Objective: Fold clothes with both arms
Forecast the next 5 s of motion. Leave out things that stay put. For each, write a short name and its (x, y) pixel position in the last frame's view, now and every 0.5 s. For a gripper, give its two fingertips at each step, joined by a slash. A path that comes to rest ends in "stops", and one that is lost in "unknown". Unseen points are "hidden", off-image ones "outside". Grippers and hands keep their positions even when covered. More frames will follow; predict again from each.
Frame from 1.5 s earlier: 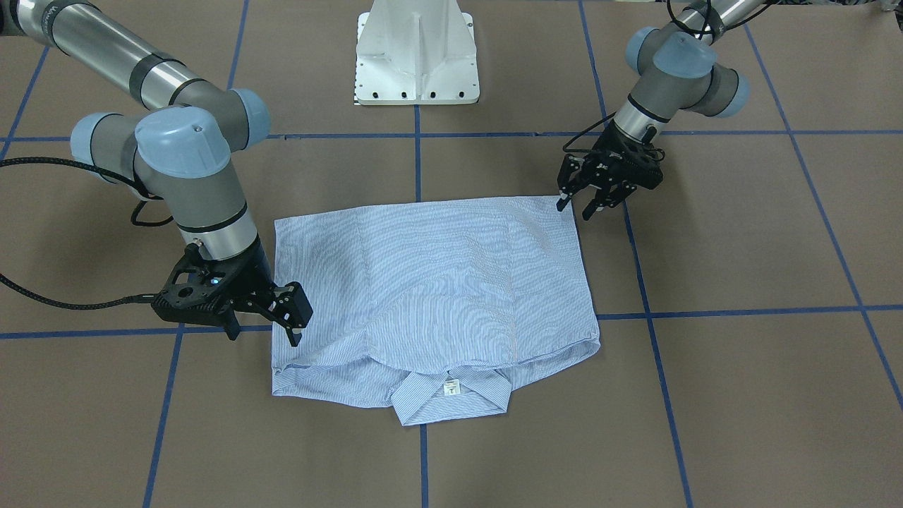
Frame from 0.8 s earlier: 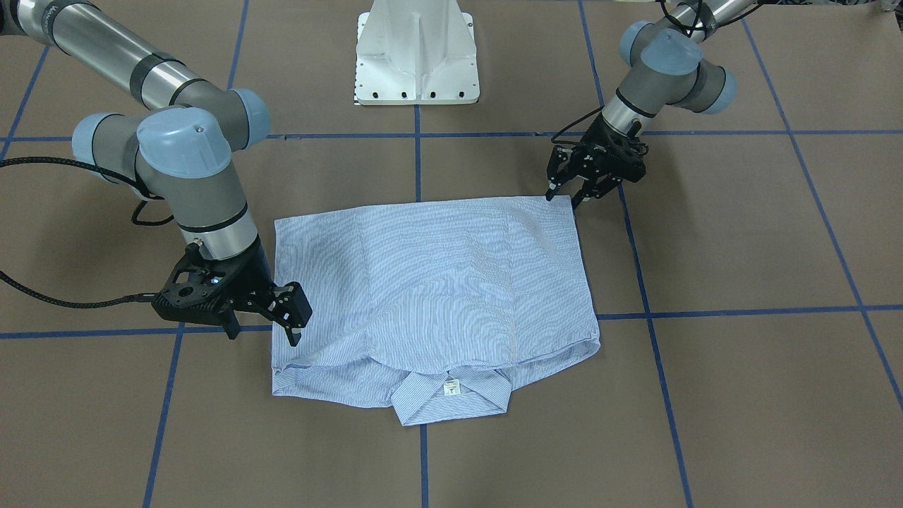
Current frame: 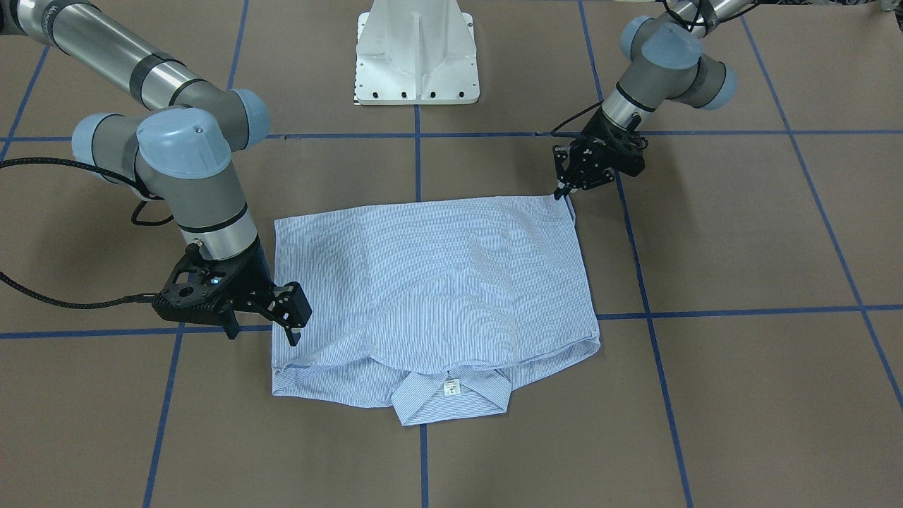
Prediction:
light blue striped shirt: (433, 301) (459, 309) (484, 317) (502, 337) (510, 356) stops
robot's left gripper: (557, 199)/(556, 199) (580, 197)/(580, 197) (643, 265)/(643, 265) (673, 384)/(673, 384) (657, 447)/(657, 447) (688, 442)/(650, 431) (723, 396)/(661, 376) (727, 390)/(665, 370) stops
robot's right gripper: (294, 342)/(238, 336) (295, 342)/(239, 336) (298, 340)/(242, 335) (310, 332)/(255, 327) (313, 329)/(257, 325) (337, 320)/(285, 311) (386, 284)/(343, 270) (403, 258)/(362, 243) (399, 254)/(359, 240) (402, 254)/(363, 241) (402, 252)/(368, 242)

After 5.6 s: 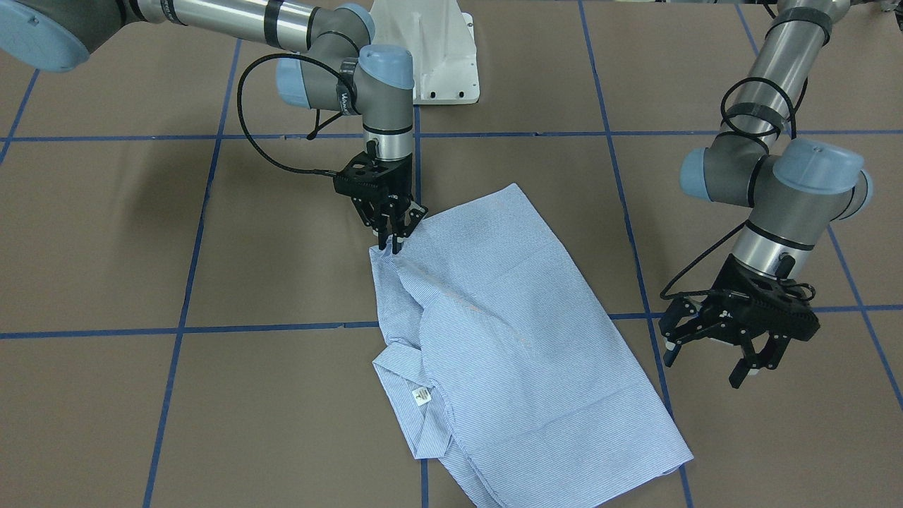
robot's left gripper: (728, 384)/(668, 364) (730, 377)/(669, 357) (712, 350)/(654, 328) (617, 237)/(574, 213) (557, 198)/(524, 187) (537, 200)/(522, 197) (529, 196)/(513, 194) (518, 196)/(501, 194) (521, 194)/(504, 193) stops
robot's right gripper: (397, 253)/(383, 249) (393, 252)/(392, 252) (402, 235)/(401, 235) (406, 222)/(405, 221) stops

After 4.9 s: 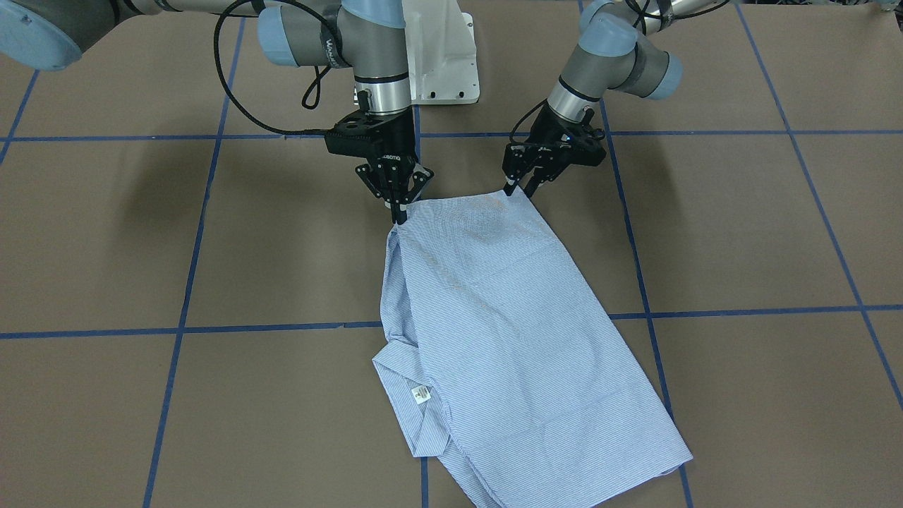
light blue striped shirt: (514, 357) (514, 357) (514, 357) (514, 357) (495, 327) (474, 284) (449, 213) (440, 202) (444, 224) (449, 240) (453, 254)
robot's left gripper: (525, 196)/(506, 194) (525, 196)/(506, 194) (521, 196)/(508, 195) (514, 195)/(511, 195) (501, 174)/(501, 174) (494, 113)/(494, 112) (500, 54)/(500, 54) (505, 98)/(505, 98) (514, 164)/(514, 164) (523, 232)/(523, 232) (536, 280)/(535, 280)
robot's right gripper: (401, 224)/(399, 224) (401, 224)/(400, 224) (402, 223)/(401, 223) (402, 223)/(401, 223) (393, 216)/(391, 216) (375, 143)/(374, 143) (355, 59)/(354, 60) (359, 109)/(357, 109) (372, 193)/(371, 193) (388, 268)/(386, 268) (392, 311)/(390, 310)

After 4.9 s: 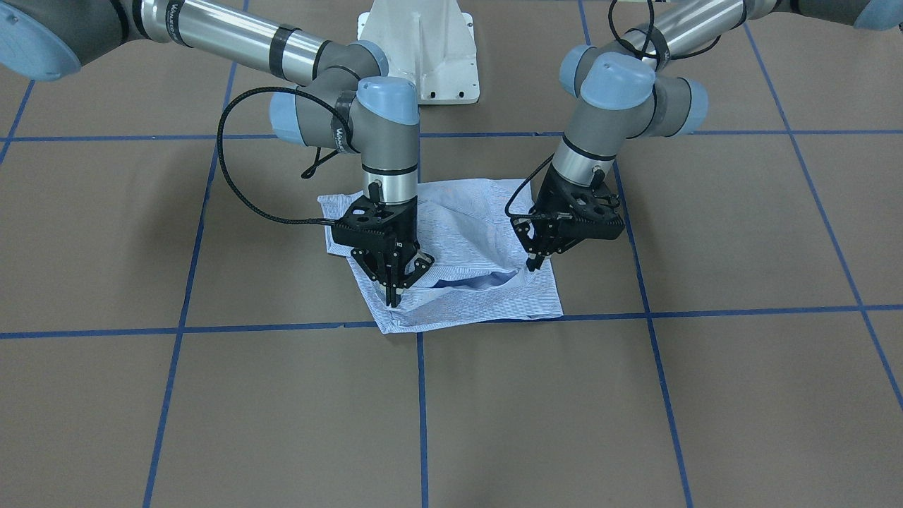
light blue striped shirt: (453, 253) (453, 259) (453, 263) (451, 264) (448, 266) stops
robot's left gripper: (532, 269)/(531, 269) (540, 301)/(539, 301) (562, 313)/(542, 309) (637, 325)/(583, 307) (646, 328)/(591, 309) (647, 328)/(592, 310) (647, 326)/(592, 308) (693, 301)/(635, 280) (875, 266)/(800, 243) outside outside
robot's right gripper: (394, 305)/(392, 305) (385, 319)/(383, 318) (407, 326)/(383, 321) (470, 283)/(417, 276) (462, 258)/(413, 257) (436, 278)/(387, 278) (436, 305)/(381, 306) (346, 330)/(284, 331) (105, 274)/(31, 287) outside outside

